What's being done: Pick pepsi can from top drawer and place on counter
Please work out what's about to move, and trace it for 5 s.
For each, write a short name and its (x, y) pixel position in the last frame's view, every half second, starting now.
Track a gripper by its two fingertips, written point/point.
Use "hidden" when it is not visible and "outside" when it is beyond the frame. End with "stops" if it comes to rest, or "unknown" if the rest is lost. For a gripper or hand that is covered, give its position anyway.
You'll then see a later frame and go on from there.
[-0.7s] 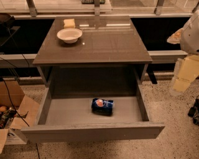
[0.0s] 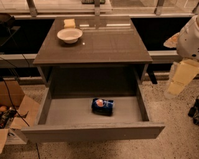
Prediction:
blue pepsi can: (103, 106) (103, 106) (103, 106) (103, 106) (103, 106) (103, 106) (103, 106) (103, 106) (103, 106) (107, 98) (117, 78)
robot gripper with yellow fingers: (168, 97)/(164, 45) (156, 101)/(153, 53) (143, 105)/(141, 60) (133, 107)/(132, 66) (124, 109)/(123, 71) (111, 111)/(112, 77) (106, 112)/(108, 84) (104, 112)/(106, 92) (102, 113)/(104, 100) (106, 106)/(108, 94) (117, 87)/(118, 74)

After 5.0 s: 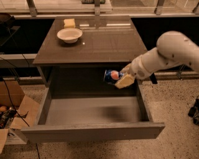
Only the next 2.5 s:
blue pepsi can: (117, 78) (118, 59) (114, 45) (106, 39) (101, 43) (98, 46)
robot gripper with yellow fingers: (117, 87)/(118, 74) (119, 68)/(120, 53) (114, 54)/(116, 39) (106, 46)/(109, 32) (101, 50)/(103, 37) (99, 53)/(100, 41)

